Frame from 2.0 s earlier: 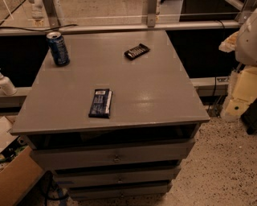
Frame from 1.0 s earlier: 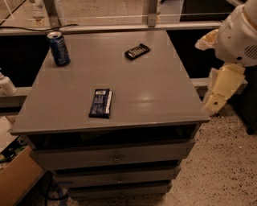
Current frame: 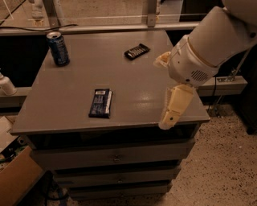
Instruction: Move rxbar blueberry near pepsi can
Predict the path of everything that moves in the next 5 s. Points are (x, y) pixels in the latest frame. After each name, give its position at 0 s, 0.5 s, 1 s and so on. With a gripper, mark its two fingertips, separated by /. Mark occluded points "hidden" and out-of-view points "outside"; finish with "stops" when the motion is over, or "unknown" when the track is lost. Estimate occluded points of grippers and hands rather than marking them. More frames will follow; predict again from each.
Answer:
robot gripper with yellow fingers: (163, 126)/(155, 63) (151, 125)/(146, 66) (139, 124)/(137, 68) (128, 125)/(129, 72) (119, 124)/(122, 74) (111, 124)/(116, 75) (105, 124)/(110, 76) (102, 121)/(107, 83) (100, 115)/(103, 93) (100, 115)/(103, 94) (102, 111)/(105, 93)

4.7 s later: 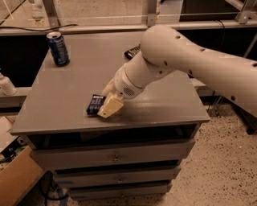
dark blue rxbar blueberry bar: (99, 106) (102, 102) (105, 94) (106, 87) (101, 81) (91, 71) (85, 61) (81, 53) (77, 54) (76, 56) (76, 58)
robot gripper with yellow fingers: (100, 115)/(103, 94) (103, 109)/(106, 93) (106, 98)/(109, 85) (107, 90)/(112, 78) (101, 83)/(105, 72) (92, 74)/(96, 63) (85, 64)/(89, 53) (81, 56)/(84, 46) (78, 56)/(80, 46) (76, 58)/(78, 49) (76, 60)/(79, 50)

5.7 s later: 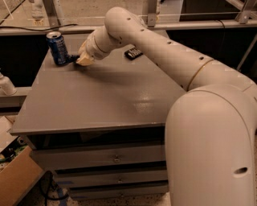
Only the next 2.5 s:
robot gripper with yellow fingers: (77, 62)/(80, 51) (78, 73)/(81, 41) (79, 76)/(84, 33) (87, 74)/(93, 33) (98, 71)/(106, 32) (114, 70)/(123, 30)

